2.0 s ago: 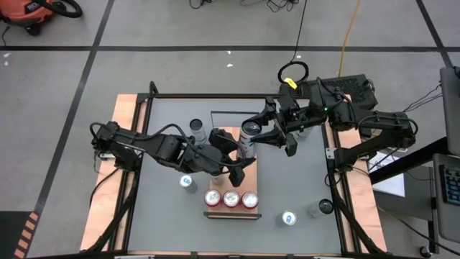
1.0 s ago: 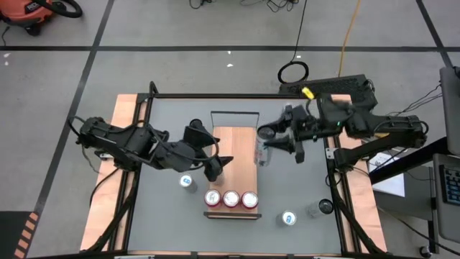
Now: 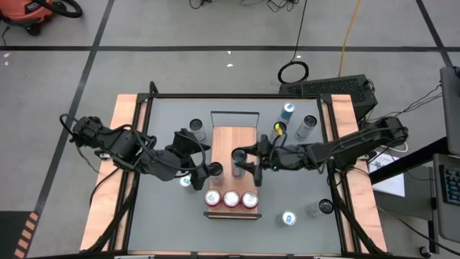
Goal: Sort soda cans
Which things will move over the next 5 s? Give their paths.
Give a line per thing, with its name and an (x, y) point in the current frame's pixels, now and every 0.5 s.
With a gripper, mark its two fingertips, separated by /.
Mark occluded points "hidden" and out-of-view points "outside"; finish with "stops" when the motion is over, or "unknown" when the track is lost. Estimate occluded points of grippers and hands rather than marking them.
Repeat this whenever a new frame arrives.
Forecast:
tall white patterned can with black top: (239, 164) (234, 175) stops
robot's right gripper: (235, 162)/(237, 153) (230, 173)/(233, 163) (232, 174)/(235, 165) (232, 175)/(234, 165) (229, 178)/(231, 168) (229, 178)/(231, 165) (229, 180)/(231, 166) (228, 180)/(231, 164) (228, 180)/(230, 164) (229, 178)/(232, 160) (249, 173)/(252, 154)

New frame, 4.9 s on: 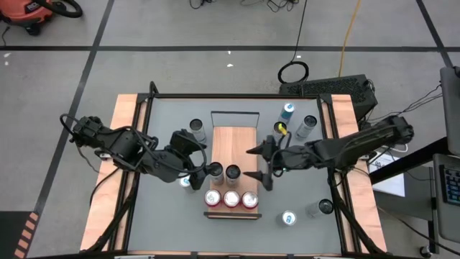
tall white patterned can with black top: (320, 209) (320, 209) (320, 209) (320, 209) (320, 209) (320, 209) (319, 210) (319, 213) (316, 214) (305, 211) (289, 194)
robot's left gripper: (207, 147)/(219, 166) (205, 148)/(217, 167) (203, 155)/(214, 174) (201, 159)/(212, 179) (201, 157)/(212, 176) (201, 157)/(212, 176) (200, 157)/(212, 176) (201, 154)/(213, 174) (208, 159)/(221, 178) (218, 157)/(229, 179) (229, 154)/(238, 176)
robot's right gripper: (243, 173)/(246, 154) (278, 184)/(282, 168) (312, 210)/(316, 192) (322, 215)/(323, 194) (325, 215)/(325, 192) (322, 218)/(323, 198) (323, 218)/(325, 202) (321, 219)/(324, 208) (321, 225)/(323, 214) (320, 223)/(320, 212) (302, 199)/(299, 185)

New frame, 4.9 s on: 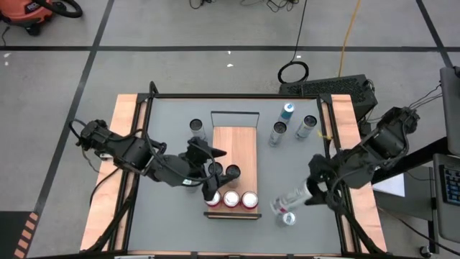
tall white patterned can with black top: (293, 198) (272, 176) (260, 160) (256, 154) (255, 154) (255, 154) (256, 153) (256, 146) (257, 134) (257, 124) (258, 124)
robot's left gripper: (227, 154)/(237, 176) (238, 149)/(246, 169) (242, 143)/(248, 159) (242, 150)/(243, 165) (241, 156)/(241, 167) (241, 157)/(240, 167) (241, 160)/(239, 171) (248, 141)/(248, 155) (245, 126)/(250, 142) (244, 124)/(250, 140) (242, 121)/(250, 141)
robot's right gripper: (305, 204)/(303, 191) (288, 183)/(282, 168) (272, 166)/(268, 152) (270, 163)/(266, 150) (268, 161)/(264, 148) (268, 166)/(263, 149) (267, 169)/(262, 142) (263, 153)/(263, 135) (263, 133)/(265, 117) (262, 125)/(264, 111) (263, 125)/(265, 112)

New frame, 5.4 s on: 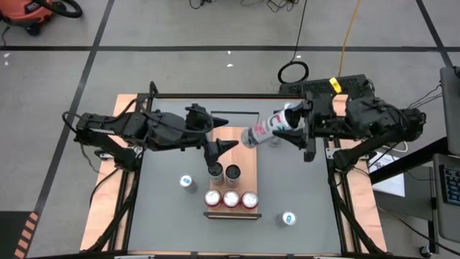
tall white patterned can with black top: (269, 127) (272, 153) (263, 166) (257, 172) (254, 174) (253, 174) (253, 175) (252, 174) stops
robot's left gripper: (229, 123)/(239, 142) (221, 126)/(232, 142) (220, 127)/(232, 142) (219, 125)/(231, 140) stops
robot's right gripper: (274, 131)/(275, 117) (272, 157)/(272, 143) (261, 171)/(261, 158) (255, 177)/(255, 164) (251, 180)/(251, 168) (250, 181)/(251, 168) (248, 182)/(248, 168) (248, 184)/(248, 168) (247, 181)/(248, 170) (247, 172)/(250, 162) (245, 174)/(249, 162)

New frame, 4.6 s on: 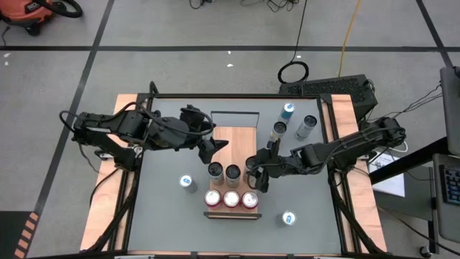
robot's right gripper: (247, 171)/(250, 161) (245, 175)/(250, 162) (253, 173)/(257, 157) (261, 174)/(253, 156) (261, 177)/(248, 161) (258, 180)/(244, 165) (256, 177)/(246, 167) (253, 171)/(248, 161) (251, 175)/(249, 165) (249, 176)/(249, 165) (248, 176)/(249, 165)

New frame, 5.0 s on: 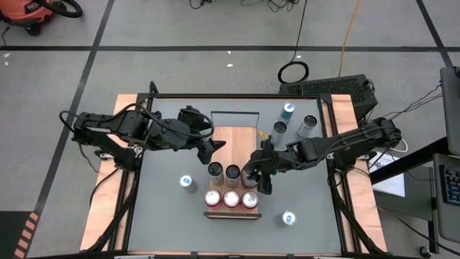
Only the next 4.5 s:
robot's right gripper: (248, 176)/(249, 165) (247, 177)/(249, 166) (246, 178)/(249, 165) (246, 179)/(249, 164) (246, 180)/(248, 166) (245, 185)/(247, 169) (246, 187)/(247, 172) (246, 181)/(247, 170) stops

